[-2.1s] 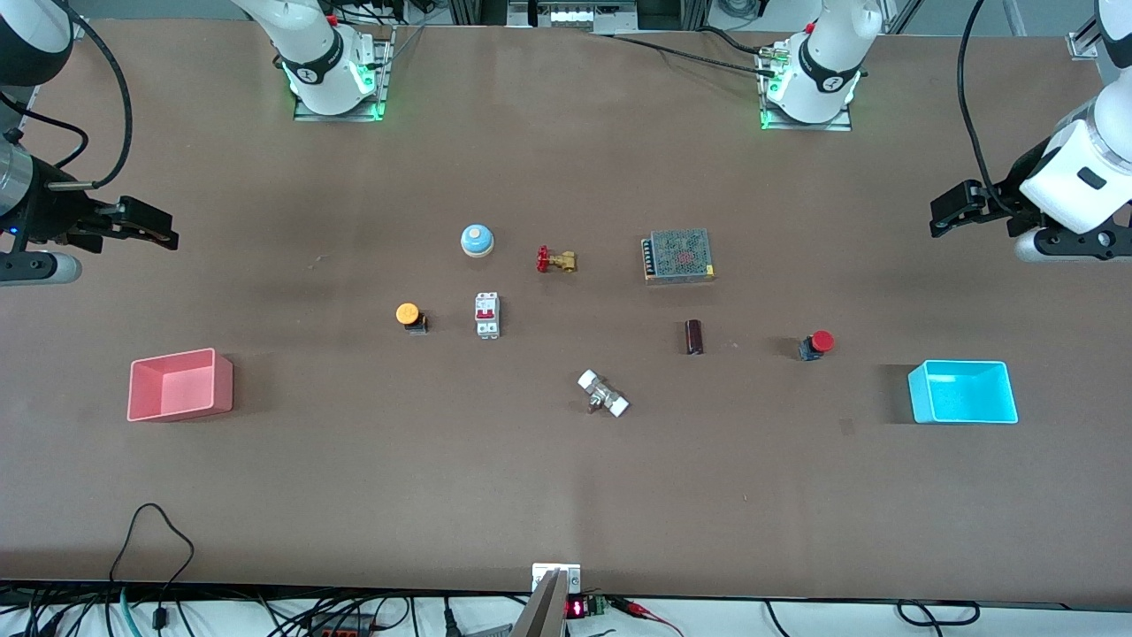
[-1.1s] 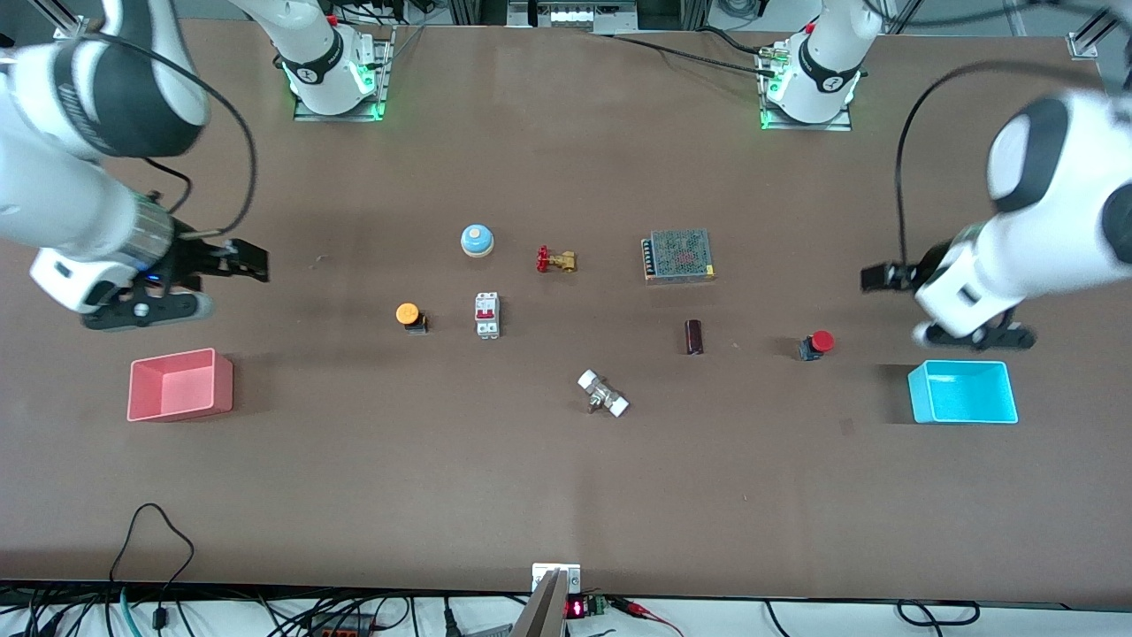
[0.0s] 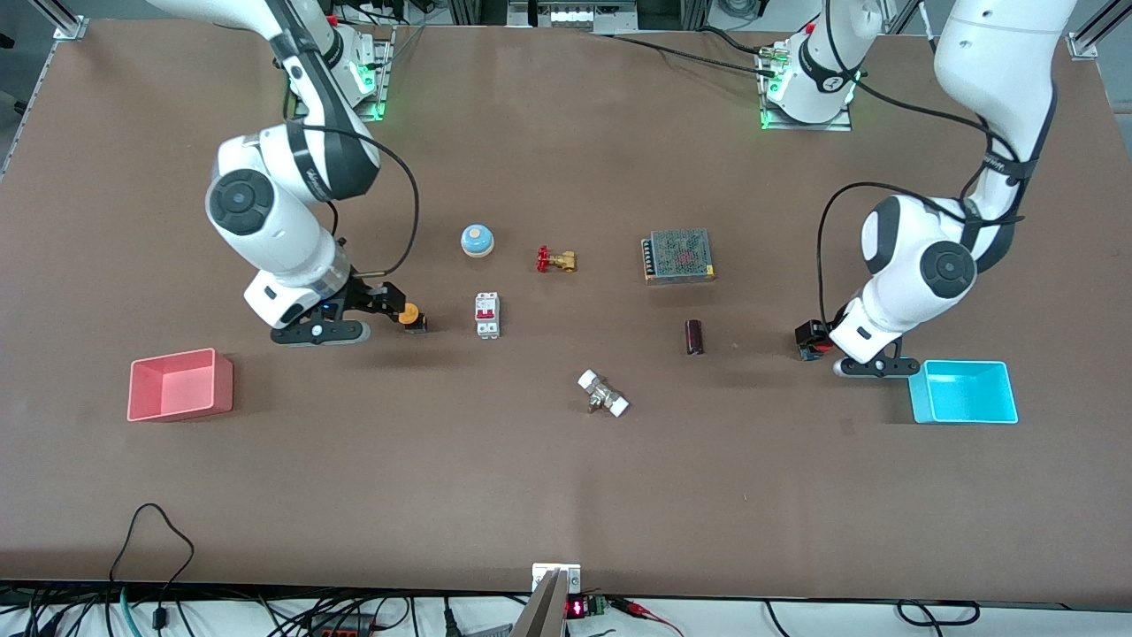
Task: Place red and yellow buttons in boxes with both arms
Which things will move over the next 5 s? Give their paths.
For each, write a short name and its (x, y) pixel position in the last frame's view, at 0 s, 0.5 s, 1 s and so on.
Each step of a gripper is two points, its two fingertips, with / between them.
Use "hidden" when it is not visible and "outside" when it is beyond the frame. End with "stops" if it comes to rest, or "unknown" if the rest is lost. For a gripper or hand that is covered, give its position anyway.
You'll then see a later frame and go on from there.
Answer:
yellow push button: (412, 317) (412, 317) (412, 317) (412, 317) (412, 317) (412, 317) (411, 317) (368, 320) (226, 331) (177, 357) (157, 359)
red push button: (817, 345) (817, 345) (826, 348) (857, 354) (953, 367) (973, 383) (961, 387) stops
robot's left gripper: (801, 345)/(848, 345) (796, 354)/(832, 354) (803, 356)/(821, 356) (842, 362)/(862, 361) (945, 373)/(968, 372) (958, 395)/(979, 394) (947, 396)/(968, 395) (939, 394)/(968, 393) (941, 393)/(992, 392) (950, 361)/(1010, 362) (920, 293)/(990, 296)
robot's right gripper: (343, 322)/(395, 319) (364, 319)/(414, 316) (370, 324)/(419, 319) (385, 328)/(432, 320) (388, 330)/(433, 321) (391, 324)/(431, 317) (403, 324)/(422, 321) (373, 330)/(391, 326) (216, 337)/(237, 331) (172, 363)/(193, 357) (158, 365)/(178, 360)

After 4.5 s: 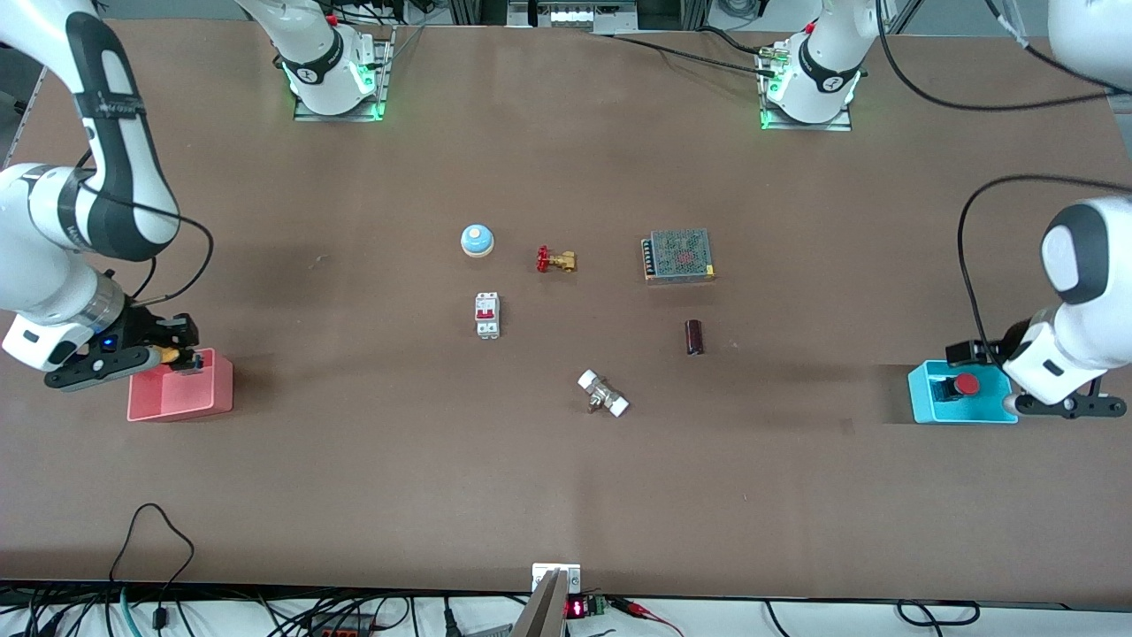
robot's left gripper: (950, 361)/(1010, 362) (920, 293)/(990, 296) (926, 247)/(996, 257) (936, 230)/(1006, 236) (946, 238)/(1018, 242) (946, 260)/(1018, 263) (947, 240)/(1019, 243) stops
robot's right gripper: (172, 363)/(193, 357) (158, 365)/(178, 360) (162, 371)/(181, 366) (164, 378)/(183, 373) (168, 382)/(187, 377) (168, 384)/(189, 378) (167, 385)/(194, 377) (140, 384)/(190, 369) (104, 301)/(164, 292) (110, 201)/(177, 201) (120, 199)/(187, 197)

